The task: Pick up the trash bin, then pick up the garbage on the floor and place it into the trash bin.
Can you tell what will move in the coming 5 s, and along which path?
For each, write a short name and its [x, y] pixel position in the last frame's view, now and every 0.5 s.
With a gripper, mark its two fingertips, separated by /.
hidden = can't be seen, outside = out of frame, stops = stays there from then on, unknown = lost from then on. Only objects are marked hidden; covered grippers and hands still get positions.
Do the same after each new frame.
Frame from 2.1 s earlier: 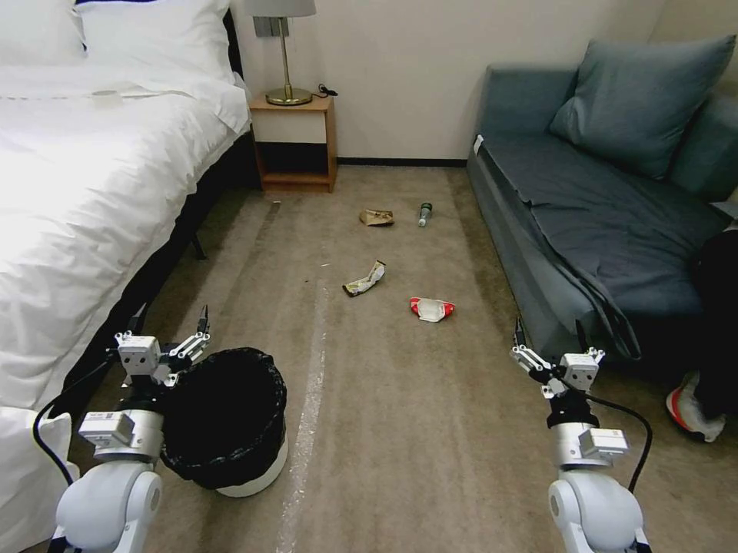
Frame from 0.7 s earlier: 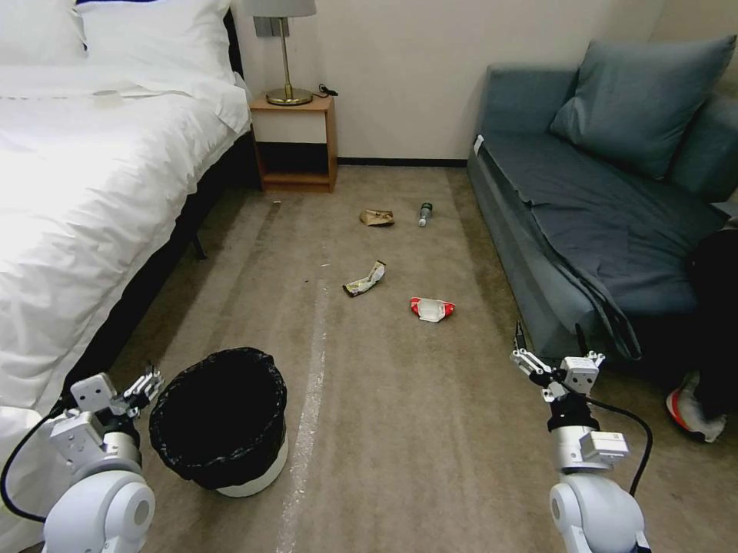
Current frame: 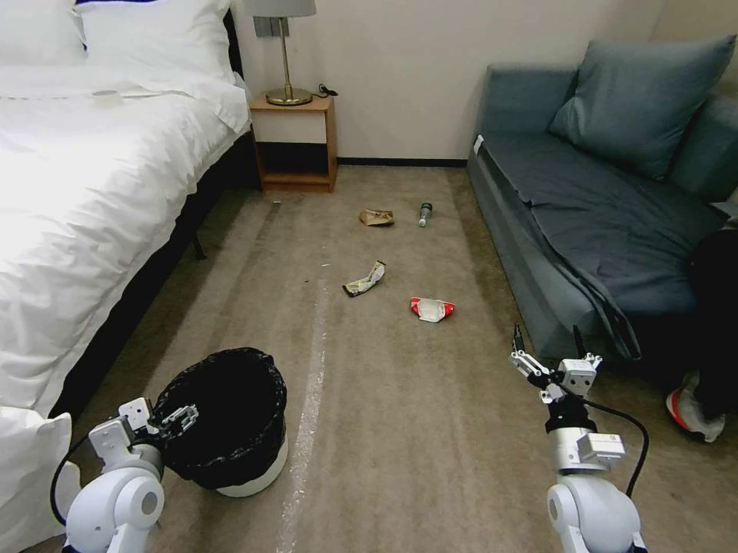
white trash bin with black liner: [219, 422] [219, 422] [222, 419] [220, 403] [214, 356] stops
red and white wrapper: [431, 309] [431, 309] [431, 309] [431, 309] [431, 309] [431, 309] [431, 309] [432, 310] [432, 313] [433, 318] [435, 328]
long yellow and silver wrapper: [366, 280] [366, 280] [366, 280] [366, 280] [366, 280] [366, 280] [366, 280] [365, 281] [365, 284] [365, 288] [366, 297]
robot's left gripper: [141, 427]/[192, 404] [152, 429]/[187, 413] [169, 420]/[177, 416] [149, 392]/[151, 392] [151, 355]/[154, 354] [144, 350]/[147, 349] stops

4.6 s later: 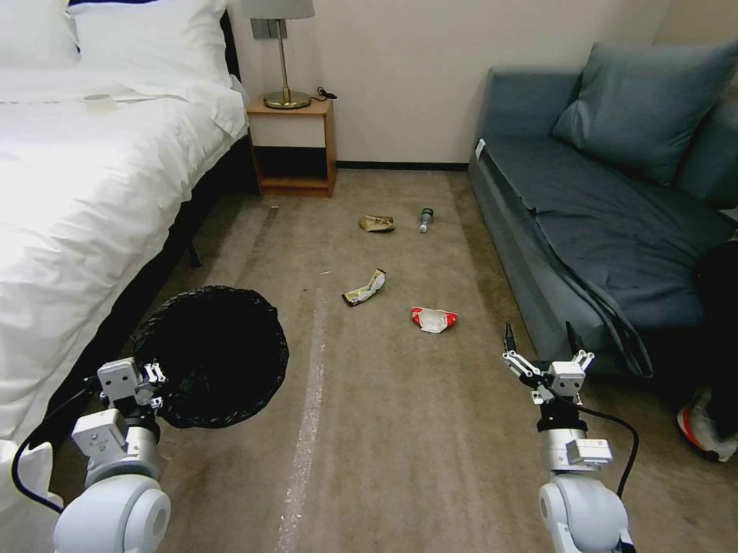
white trash bin with black liner: [210, 357] [210, 356] [210, 355] [211, 355] [213, 356] [213, 357] [211, 356] [216, 358] [223, 360] [228, 361] [233, 361]
red and white wrapper: [434, 319] [436, 331] [438, 342] [443, 358] [447, 377] [453, 400] [458, 419] [460, 425] stops
long yellow and silver wrapper: [366, 289] [366, 299] [367, 308] [367, 322] [368, 338] [368, 356] [370, 372] stops
robot's left gripper: [146, 352]/[149, 351] [145, 351]/[148, 350] [144, 350]/[147, 349] [144, 349]/[147, 348] [149, 352]/[151, 351] [148, 351]/[151, 350] [147, 351]/[150, 351] [148, 352]/[151, 351] [159, 356]/[161, 355] [179, 358]/[182, 358] [175, 358]/[177, 358]
robot's right gripper: [568, 325]/[509, 326] [570, 326]/[511, 326] [572, 323]/[512, 324] [571, 323]/[511, 324] [569, 324]/[509, 325] [566, 325]/[508, 326] [567, 326]/[509, 327] [564, 321]/[506, 323] [528, 327]/[487, 348] [512, 379]/[492, 412] [483, 396]/[472, 434]

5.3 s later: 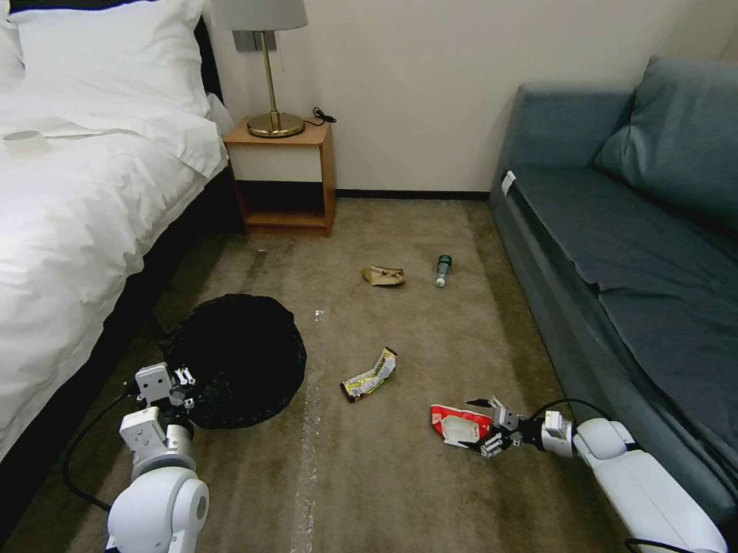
white trash bin with black liner: [235, 361] [230, 358] [226, 355] [225, 356] [228, 361] [233, 366] [240, 371] [246, 370] [253, 368] [263, 366] [263, 365]
red and white wrapper: [460, 425] [460, 425] [460, 425] [461, 426] [462, 426] [426, 378] [379, 317] [309, 324] [253, 334] [253, 348] [259, 381]
robot's left gripper: [173, 358]/[176, 358] [164, 357]/[166, 356] [159, 354]/[162, 353] [160, 353]/[163, 352] [166, 361]/[169, 360] [171, 370]/[173, 369] [181, 371]/[184, 370] [188, 372]/[190, 371] [197, 367]/[199, 366] [215, 363]/[217, 363] [207, 364]/[210, 363]
robot's right gripper: [468, 402]/[460, 441] [452, 403]/[444, 440] [455, 408]/[447, 440] [461, 423]/[458, 435] [460, 428]/[460, 428] [441, 385]/[441, 386] [371, 320]/[371, 320] [308, 311]/[308, 311] [246, 340]/[246, 340] [245, 360]/[245, 360] [255, 343]/[239, 371]

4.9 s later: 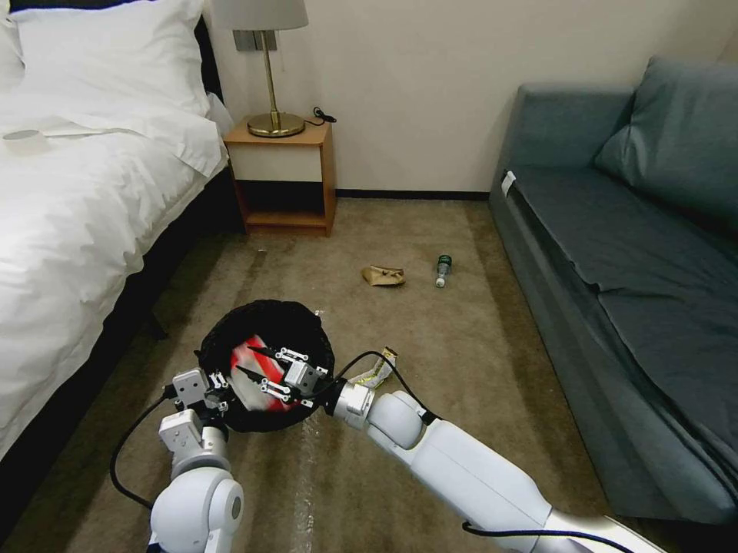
white trash bin with black liner: [265, 365] [256, 366] [244, 366] [241, 368] stops
red and white wrapper: [261, 376] [251, 401] [243, 401] [241, 403] [238, 405] stops
robot's left gripper: [209, 364]/[211, 363] [196, 365]/[198, 364] [187, 366]/[189, 365] [181, 367]/[184, 366] [179, 371]/[181, 370] stops
robot's right gripper: [253, 349]/[241, 369] [281, 297]/[251, 340] [359, 260]/[334, 292] [369, 315]/[367, 352] [368, 341]/[374, 376] [375, 350]/[384, 383] [375, 356]/[380, 390] [375, 356]/[379, 389] [376, 362]/[379, 396] [371, 358]/[373, 391] [374, 368]/[375, 384]

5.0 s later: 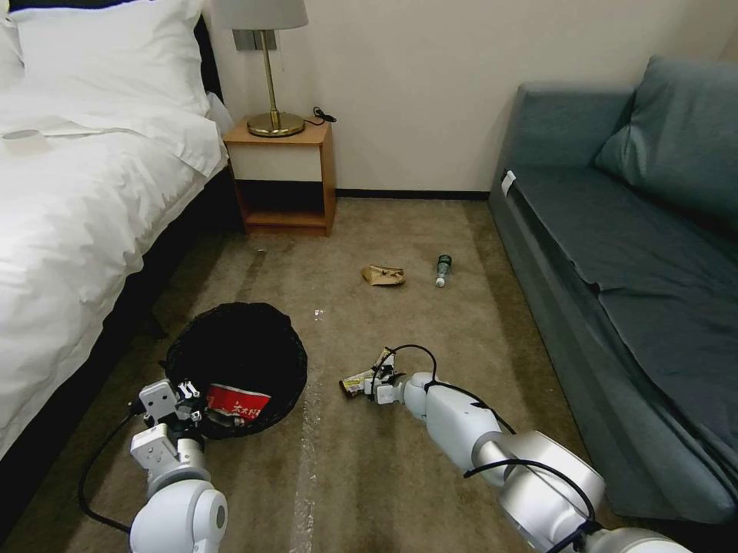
white trash bin with black liner: [236, 370] [235, 369] [236, 370] [240, 365] [247, 365] [248, 366] [250, 365] [250, 363] [250, 363] [251, 360] [259, 355]
red and white wrapper: [235, 406] [235, 403] [236, 406] [241, 400] [247, 399] [248, 399] [251, 398] [251, 397] [250, 396] [250, 394] [255, 392]
long yellow and silver wrapper: [369, 374] [375, 368] [377, 365] [389, 325] [375, 264] [309, 243] [261, 275] [245, 331] [242, 372] [247, 378] [254, 371]
robot's left gripper: [176, 373]/[178, 372] [175, 372]/[177, 371] [177, 373]/[180, 372] [182, 367]/[184, 367] [192, 367]/[194, 366] [192, 367]/[194, 366] [194, 365]/[196, 364] [193, 364]/[196, 363] [194, 364]/[196, 363] [196, 359]/[198, 358] [203, 352]/[205, 351]
robot's right gripper: [374, 368]/[375, 384] [375, 376]/[375, 376] [377, 374]/[377, 374] [394, 336]/[394, 337] [379, 267]/[379, 267] [300, 260]/[300, 260] [248, 306]/[248, 306] [246, 340]/[246, 340] [251, 342]/[226, 363] [349, 253]/[302, 272] [520, 296]/[473, 290]

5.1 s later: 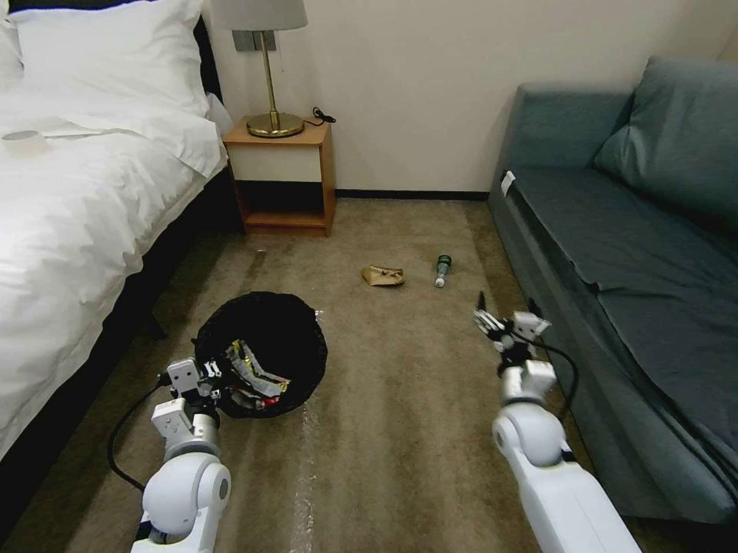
robot's right gripper: [537, 303]/[488, 298] [557, 323]/[505, 320] [555, 323]/[503, 319] [550, 324]/[499, 321] [549, 325]/[498, 322] [546, 326]/[496, 323] [546, 322]/[496, 320] [543, 324]/[494, 322] stops

